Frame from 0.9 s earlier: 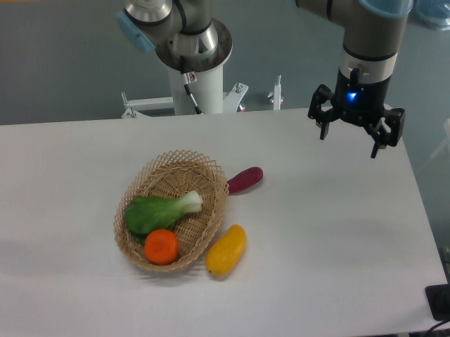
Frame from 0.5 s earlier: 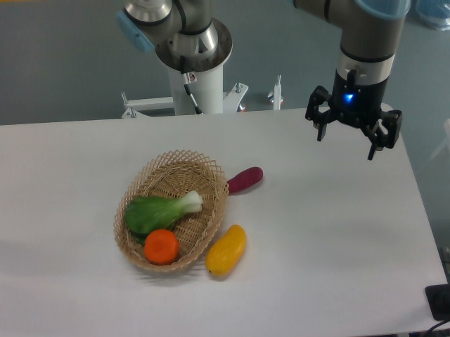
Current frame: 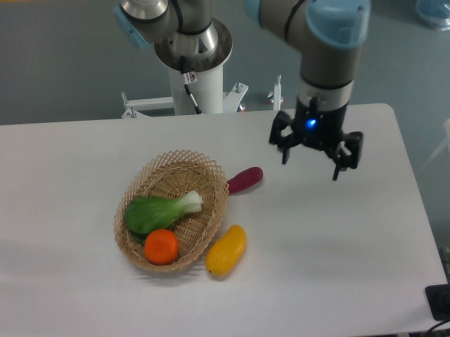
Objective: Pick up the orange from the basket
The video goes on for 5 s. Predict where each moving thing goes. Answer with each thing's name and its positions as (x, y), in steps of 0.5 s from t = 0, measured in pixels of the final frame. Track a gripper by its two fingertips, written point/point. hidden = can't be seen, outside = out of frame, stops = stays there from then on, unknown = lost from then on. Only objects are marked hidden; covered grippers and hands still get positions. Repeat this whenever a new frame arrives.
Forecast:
orange: (162, 246) (162, 246) (162, 246) (162, 246) (162, 246) (161, 247) (161, 247) (162, 247) (178, 238) (218, 216) (261, 197)
gripper: (334, 173)/(288, 158) (270, 199)/(227, 188) (197, 236)/(158, 221) (177, 249)/(141, 232) (178, 252)/(143, 236) (180, 253)/(146, 236) (181, 253)/(146, 237) (174, 251)/(152, 241) (189, 245)/(166, 234) (228, 219)/(204, 207) (296, 195)/(273, 181)

